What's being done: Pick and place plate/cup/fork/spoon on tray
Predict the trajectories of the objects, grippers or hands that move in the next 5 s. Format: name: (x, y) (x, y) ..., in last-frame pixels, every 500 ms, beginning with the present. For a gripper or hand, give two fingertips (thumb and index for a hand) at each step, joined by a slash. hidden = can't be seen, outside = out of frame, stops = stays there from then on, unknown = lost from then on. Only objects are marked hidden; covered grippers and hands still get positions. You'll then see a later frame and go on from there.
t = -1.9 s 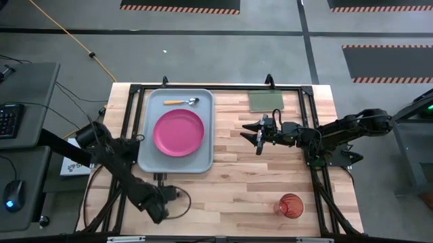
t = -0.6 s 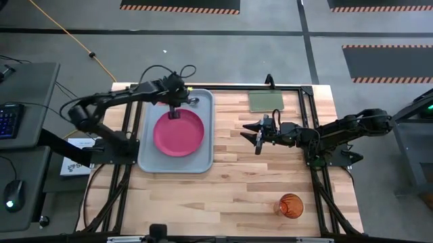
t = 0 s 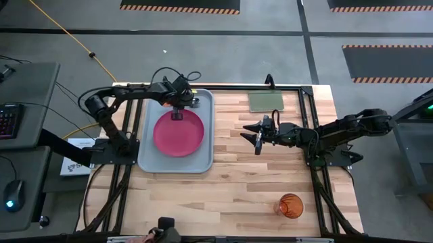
human hand: (152, 241)/(154, 234) (152, 241)/(154, 232) (153, 238)/(152, 228) (154, 235)/(149, 222) outside outside outside outside outside outside outside
robot's left gripper: (183, 105)/(183, 105) (183, 107)/(183, 108) (183, 106)/(183, 108) (184, 82)/(185, 89) (193, 113)/(193, 119) (187, 119)/(187, 126) (188, 127)/(187, 135) stops
robot's right gripper: (240, 134)/(242, 127) (240, 134)/(242, 127) (240, 134)/(242, 128) (240, 132)/(243, 127) (241, 131)/(242, 125) (241, 129)/(242, 123) (241, 127)/(243, 120) (241, 128)/(243, 122) (232, 147)/(230, 138) (256, 168)/(259, 160) (281, 192)/(286, 185)

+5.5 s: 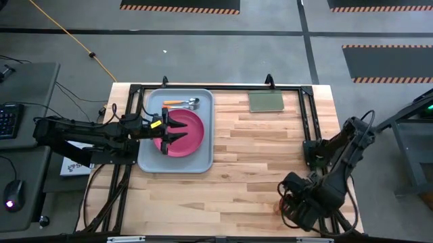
translucent red cup: (289, 206) (289, 206) (289, 206) (285, 205) (280, 203) (258, 191) (218, 170) (201, 154) (208, 152) (215, 153) (214, 154)
robot's right gripper: (288, 197)/(295, 191) (288, 200)/(295, 193) (288, 202)/(294, 195) (285, 199)/(291, 193) (284, 193)/(284, 193) (264, 179)/(264, 178) (225, 158)/(225, 158) (206, 144)/(206, 144) (216, 143)/(216, 143) (225, 143)/(225, 143) (217, 147)/(217, 147)

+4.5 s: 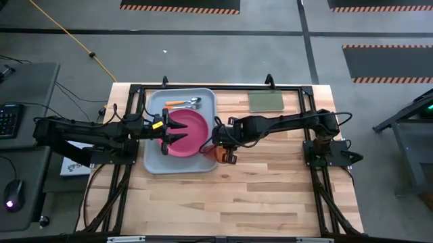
translucent red cup: (215, 153) (214, 154) (212, 155) (212, 155) (211, 155) (210, 155) (210, 155) (207, 156) (206, 156) (204, 155) (206, 148)
robot's left gripper: (188, 127)/(188, 134) (188, 127)/(188, 134) (189, 131)/(189, 138) (195, 132)/(196, 139) (199, 144)/(199, 148) (201, 151)/(201, 151) (202, 152)/(202, 152) (202, 150)/(202, 150) (196, 141)/(196, 141) stops
robot's right gripper: (225, 143)/(225, 143) (216, 147)/(216, 147) (220, 145)/(220, 145) (220, 144)/(220, 144) (218, 144)/(218, 144) (216, 143)/(216, 143) (210, 143)/(210, 143) (207, 144)/(207, 143) (205, 145)/(206, 144) (204, 145)/(205, 142) (204, 141)/(206, 134)

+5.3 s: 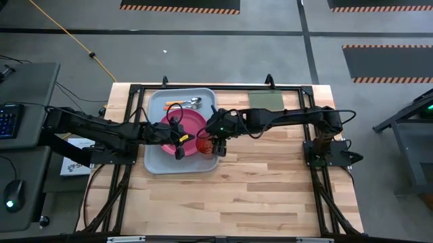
robot's left gripper: (195, 137)/(195, 137) (191, 132)/(191, 132) (183, 123)/(183, 123) (173, 128)/(173, 128) (175, 141)/(175, 141) (174, 140)/(174, 140) (175, 141)/(175, 141) stops
robot's right gripper: (208, 139)/(209, 132) (224, 138)/(225, 131) (240, 136)/(242, 129) (254, 135)/(256, 128) (260, 134)/(262, 128) (274, 133)/(274, 130) (273, 134)/(273, 133) stops

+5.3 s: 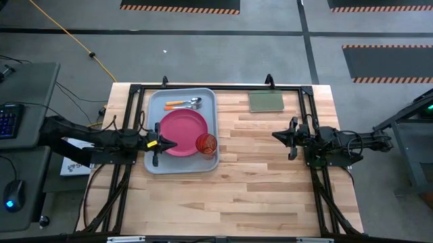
human hand: outside outside outside outside outside outside outside (0, 217)/(3, 203) (0, 208)/(6, 195) (1, 194)/(11, 181) (1, 195)/(10, 182)
robot's left gripper: (177, 145)/(177, 145) (173, 137)/(173, 138) (167, 132)/(167, 132) stops

